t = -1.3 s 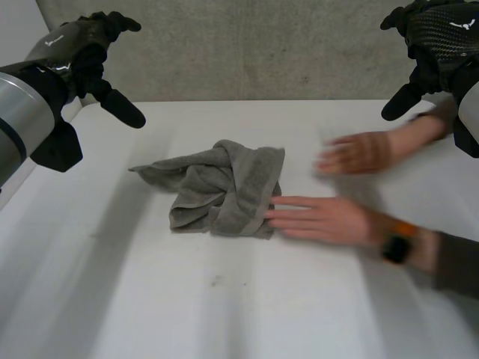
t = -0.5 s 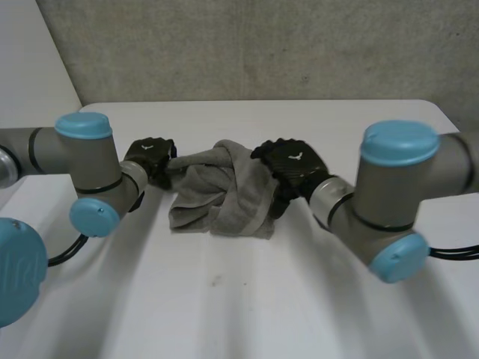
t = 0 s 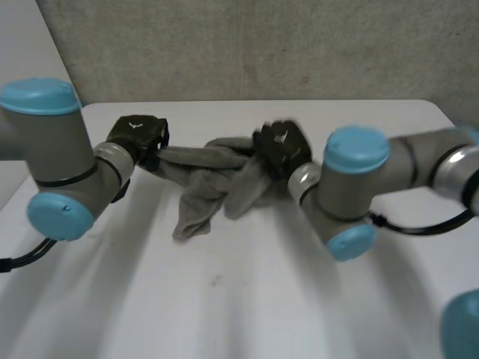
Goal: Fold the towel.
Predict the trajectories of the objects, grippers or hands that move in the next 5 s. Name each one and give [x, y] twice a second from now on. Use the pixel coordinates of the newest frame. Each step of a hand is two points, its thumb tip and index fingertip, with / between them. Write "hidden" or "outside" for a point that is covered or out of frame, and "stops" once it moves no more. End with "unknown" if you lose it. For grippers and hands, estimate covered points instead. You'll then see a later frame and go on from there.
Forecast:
gray towel: [222, 177] [225, 192] [228, 206] [235, 205] [255, 142] [276, 79] [280, 65] [261, 125] [241, 185] [242, 180] [245, 165]
left robot hand: [153, 166]/[162, 148] [154, 180]/[166, 160] [154, 195]/[169, 172] [152, 197]/[168, 172] [139, 148]/[151, 125] [125, 99]/[133, 77] [119, 95]/[126, 73] [125, 155]/[133, 133] [132, 216]/[141, 194] [84, 173]/[97, 144] [53, 122]/[69, 92]
right robot hand: [267, 168]/[257, 144] [273, 182]/[260, 159] [278, 196]/[264, 175] [290, 197]/[275, 178] [327, 148]/[312, 127] [363, 98]/[350, 77] [380, 95]/[365, 72] [366, 162]/[348, 135] [352, 230]/[332, 199] [411, 164]/[392, 137] [455, 95]/[439, 72]

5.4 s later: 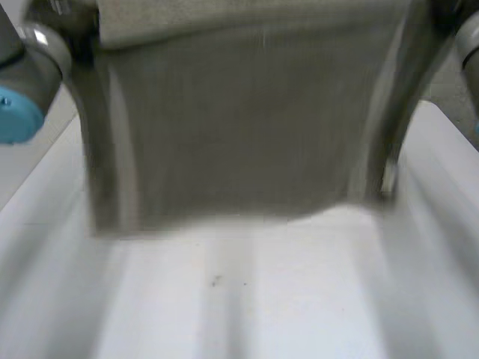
gray towel: [251, 120] [251, 162] [252, 204] [253, 233] [242, 222] [244, 222] [272, 224] [306, 229] [288, 232] [271, 235] [255, 239]
left robot hand: [88, 62]/[95, 43] [105, 164]/[116, 144] [113, 243]/[129, 222] [98, 229]/[117, 200] [122, 212]/[137, 163] [135, 196]/[142, 135] [140, 198]/[139, 131] [146, 203]/[147, 134] [167, 224]/[173, 154] [188, 244]/[199, 174] [198, 260]/[207, 190]
right robot hand: [443, 31]/[434, 11] [418, 148]/[400, 126] [402, 237]/[376, 214] [409, 213]/[382, 188] [375, 185]/[350, 143] [396, 202]/[379, 159] [406, 199]/[391, 169] [395, 168]/[377, 136] [369, 191]/[347, 157] [342, 215]/[316, 179] [315, 235]/[288, 193]

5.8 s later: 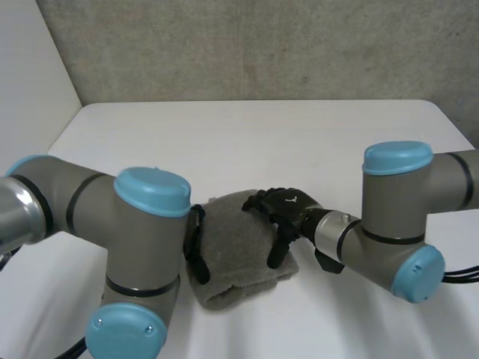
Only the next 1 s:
left robot hand: [204, 280]/[201, 210] [161, 179]/[159, 91] [135, 118]/[134, 20]
right robot hand: [272, 265]/[245, 207] [338, 156]/[330, 78] [377, 91]/[382, 0]

